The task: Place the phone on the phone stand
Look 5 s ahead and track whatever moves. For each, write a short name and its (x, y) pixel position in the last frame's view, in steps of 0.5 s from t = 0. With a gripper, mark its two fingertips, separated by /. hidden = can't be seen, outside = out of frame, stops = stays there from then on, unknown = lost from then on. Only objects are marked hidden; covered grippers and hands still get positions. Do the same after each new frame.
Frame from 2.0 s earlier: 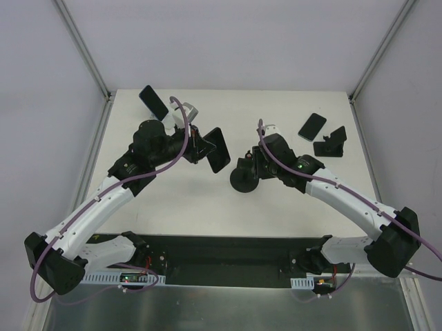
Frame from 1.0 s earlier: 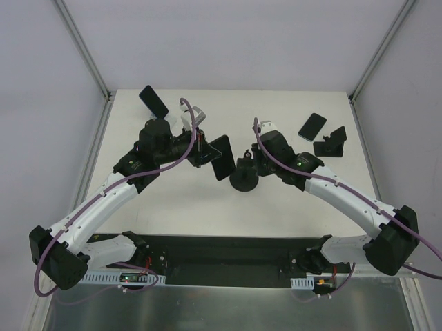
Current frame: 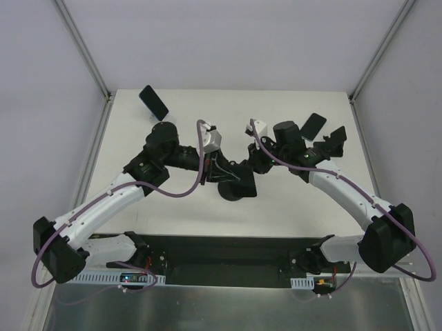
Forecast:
black phone: (243, 180) (251, 173) (251, 172) (244, 172) (235, 166) (228, 163) (218, 156) (189, 153) (154, 142) (137, 122) (140, 111)
black round-base phone stand: (233, 181) (233, 184) (233, 184) (232, 181) (231, 177) (228, 176) (213, 170) (185, 166) (156, 159) (145, 143) (146, 132)
robot's left gripper: (241, 175)/(241, 177) (259, 167)/(258, 169) (253, 167)/(252, 169) (246, 170)/(246, 172) (227, 160)/(228, 161) (225, 155)/(226, 156) (214, 149)/(216, 150) (187, 151)/(188, 151) (152, 141)/(154, 142) (135, 118)/(137, 118) (138, 106)/(139, 106)
robot's right gripper: (245, 166)/(246, 164) (244, 169)/(245, 167) (244, 168)/(245, 167) (243, 167)/(244, 165) (241, 160)/(242, 159) (242, 160)/(244, 159) (230, 159)/(246, 155) (257, 147)/(279, 145) (255, 150)/(275, 147) (258, 152)/(278, 150) (259, 150)/(278, 148)

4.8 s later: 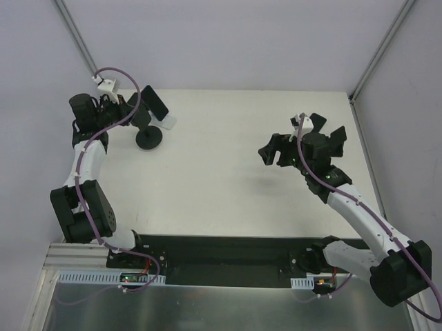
black folding phone stand: (331, 143) (331, 143) (331, 143) (331, 143) (331, 143) (331, 143) (331, 143) (331, 143) (331, 143) (333, 143) (295, 158)
robot's left gripper: (136, 106)/(137, 107) (140, 106)/(141, 107) (134, 107)/(136, 108) (129, 105)/(139, 107) (112, 111)/(130, 107) (189, 138)/(206, 141) (209, 136)/(222, 137) (216, 152)/(227, 153) (220, 156)/(230, 156) (224, 157)/(231, 157) (217, 154)/(227, 153)
robot's right gripper: (260, 150)/(278, 148) (258, 151)/(276, 149) (257, 151)/(275, 149) (256, 151)/(274, 150) (257, 152)/(275, 151) (263, 153)/(282, 155) (313, 149)/(331, 162) (326, 143)/(337, 155) (331, 143)/(336, 149) (335, 139)/(337, 141) (295, 154)/(297, 155)

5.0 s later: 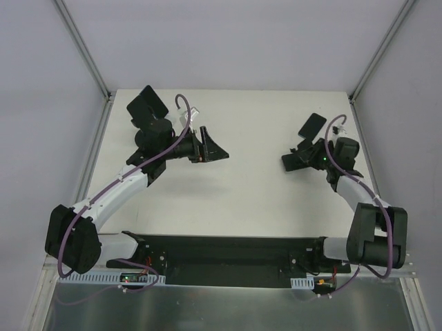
black folding phone stand: (298, 157) (262, 173) (236, 185) (236, 185) (244, 182) stops
black phone with light blue edge: (312, 127) (312, 127) (312, 127) (312, 127) (312, 127) (312, 127) (312, 127) (312, 127) (311, 127) (310, 127) (311, 143)
robot's left gripper: (218, 154)/(228, 154) (200, 141)/(209, 138) (203, 142)/(211, 137) (213, 153)/(219, 146) (216, 155)/(222, 148) (216, 154)/(222, 148) (216, 154)/(222, 148) (217, 156)/(223, 149) (217, 156)/(223, 149) (217, 156)/(224, 149) (220, 158)/(226, 151)
robot's right gripper: (299, 154)/(302, 155) (240, 181)/(242, 180) (245, 185)/(257, 177) (240, 187)/(251, 185) (249, 180)/(262, 179) (279, 143)/(300, 151) (303, 124)/(320, 135) (302, 131)/(320, 141) (301, 129)/(319, 138) (298, 130)/(317, 137) (301, 139)/(316, 145)

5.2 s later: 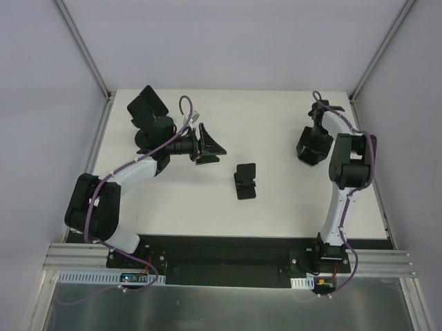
black folding phone stand: (245, 181) (245, 181) (245, 181) (245, 181) (245, 181) (245, 181) (217, 170) (170, 158) (138, 163) stops
black phone with light blue edge: (312, 152) (307, 174) (306, 173) (306, 173) (306, 174) (302, 174) (297, 172) (293, 171) (291, 170) (288, 170) (285, 171)
robot's left gripper: (220, 158)/(226, 151) (220, 158)/(226, 151) (220, 158)/(226, 151) (223, 160)/(229, 155) (234, 168)/(243, 175) (239, 165)/(246, 172) (240, 166)/(241, 167) (156, 145)/(158, 146) (127, 159)/(129, 159) (125, 154)/(127, 154) (97, 150)/(119, 144)
robot's right gripper: (301, 157)/(316, 163) (294, 174)/(315, 181) (297, 168)/(316, 176) (299, 170)/(314, 176) (298, 171)/(313, 176) (295, 171)/(310, 176) (289, 168)/(304, 174) (284, 167)/(299, 172) (283, 166)/(297, 172) (279, 166)/(294, 172) (278, 167)/(293, 172)

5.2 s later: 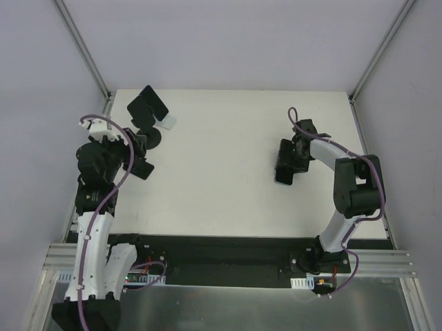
black phone with light blue edge: (285, 171) (269, 181) (257, 190) (251, 191) (226, 167) (149, 151) (132, 156) stops
robot's left gripper: (123, 139)/(144, 136) (211, 161)/(224, 158) (237, 181)/(249, 173) (249, 180)/(251, 179) (220, 154)/(221, 154) (143, 143)/(145, 143) (127, 147)/(129, 147) (125, 139)/(127, 139) (124, 141)/(125, 141) (126, 143)/(127, 143) (113, 142)/(127, 144)
robot's right gripper: (277, 168)/(292, 172) (260, 183)/(274, 183) (250, 193)/(263, 191) (247, 197)/(260, 193) (242, 169)/(261, 165) (239, 145)/(256, 139) (245, 144)/(262, 135) stops

